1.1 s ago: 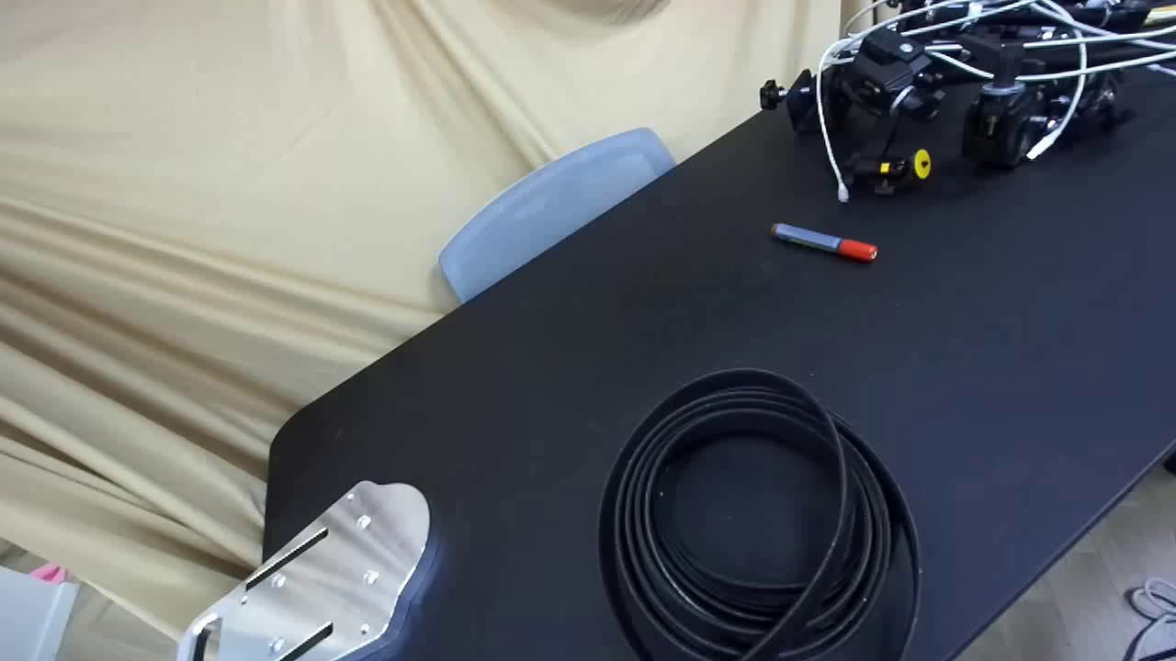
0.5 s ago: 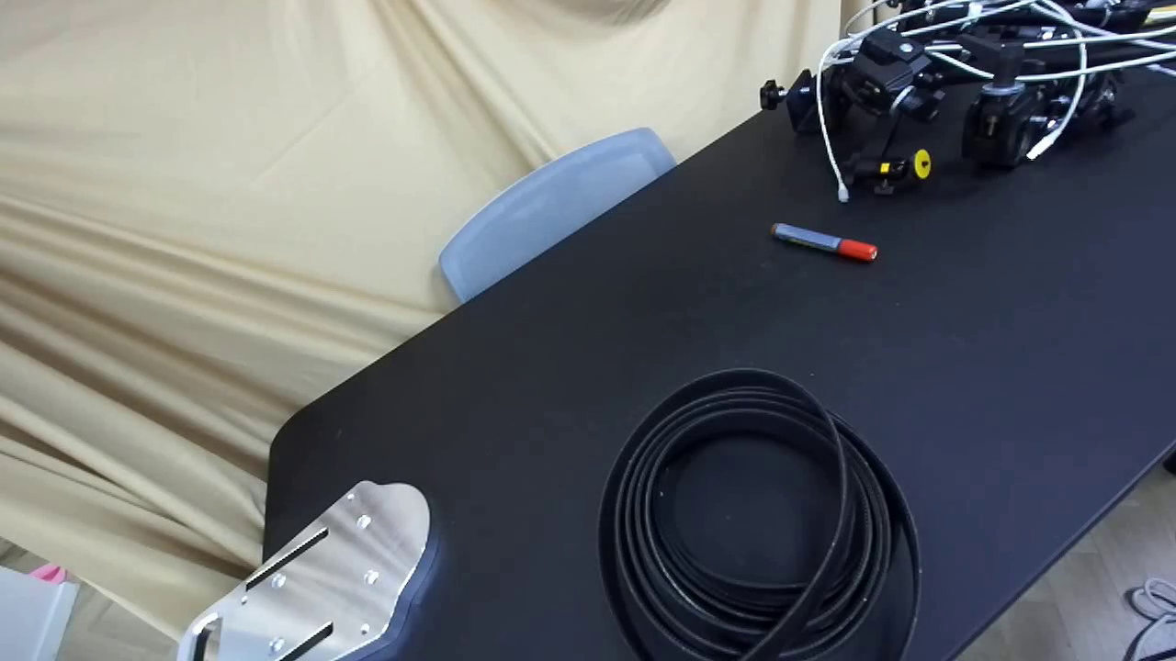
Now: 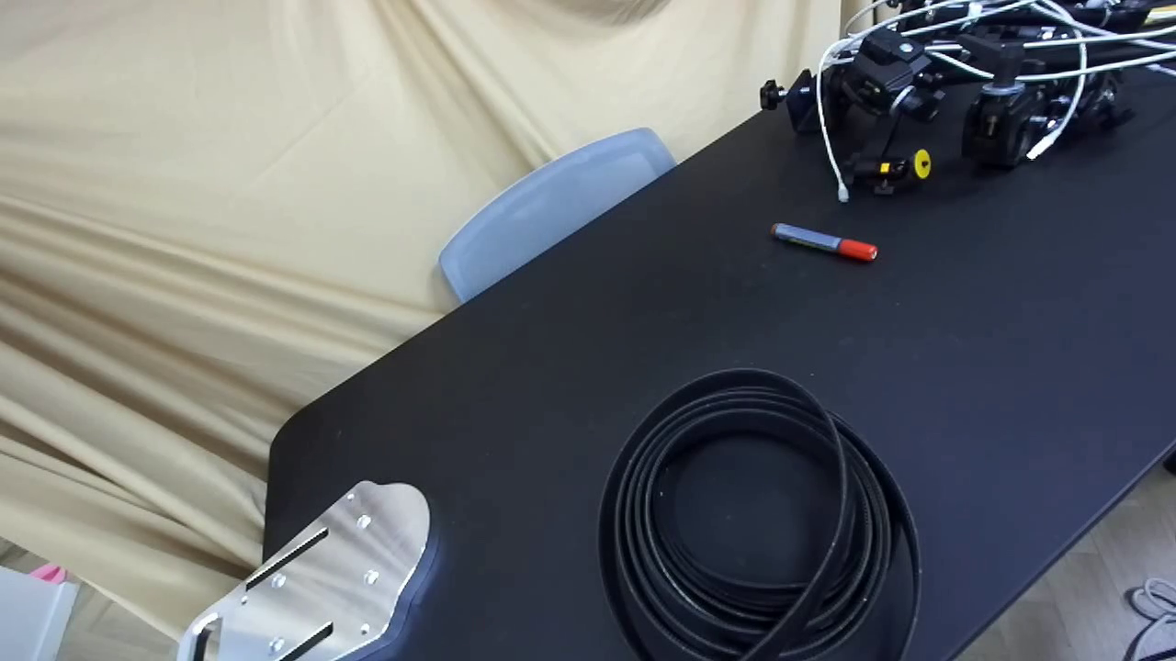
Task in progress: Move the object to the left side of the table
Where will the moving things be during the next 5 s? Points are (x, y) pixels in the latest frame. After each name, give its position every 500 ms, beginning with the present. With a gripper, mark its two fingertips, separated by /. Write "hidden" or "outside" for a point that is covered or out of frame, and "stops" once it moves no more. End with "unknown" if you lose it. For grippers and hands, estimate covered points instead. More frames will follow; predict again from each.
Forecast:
gripper: outside outside outside outside/(837, 19) (868, 59)/(822, 110) (827, 133)/(796, 177) (822, 152)/(790, 194) (825, 199)/(788, 238) (828, 216)/(791, 246) (817, 229)/(803, 240) (814, 230)/(803, 238)

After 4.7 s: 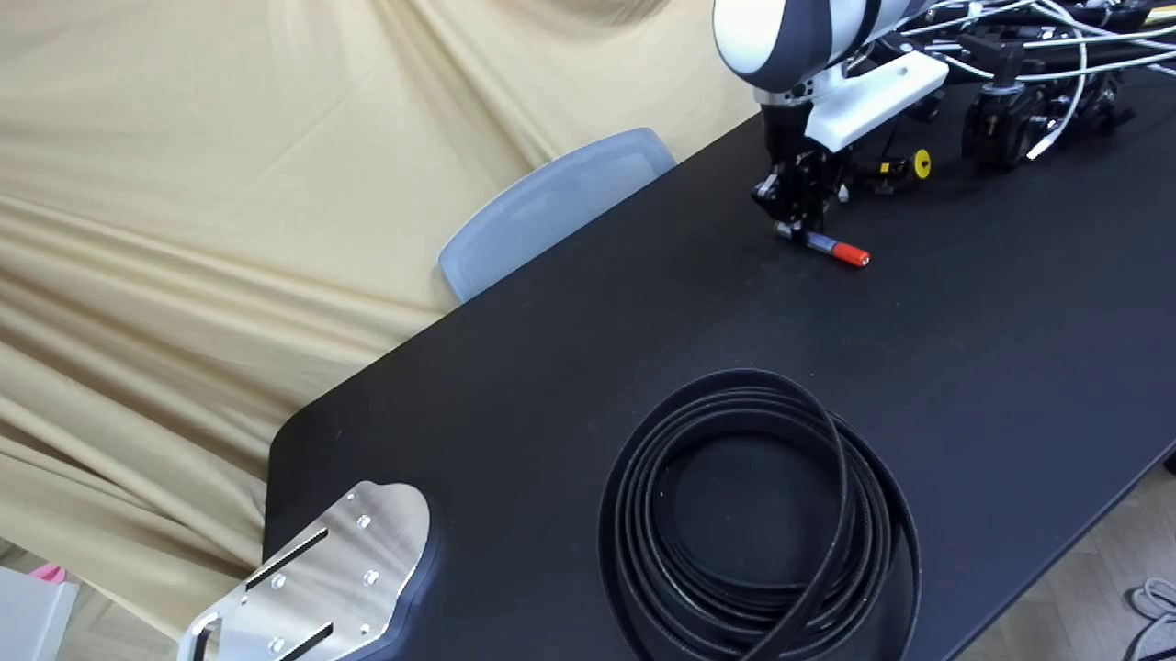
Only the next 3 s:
marker with red cap: (823, 244) (817, 243) (786, 222) (740, 247) (699, 270) (692, 285) (685, 301)
gripper: (815, 230)/(803, 238) (811, 230)/(799, 238) (777, 211)/(765, 219) (716, 217)/(705, 225) (691, 266)/(680, 274) (680, 292)/(669, 301) (682, 278)/(649, 305)

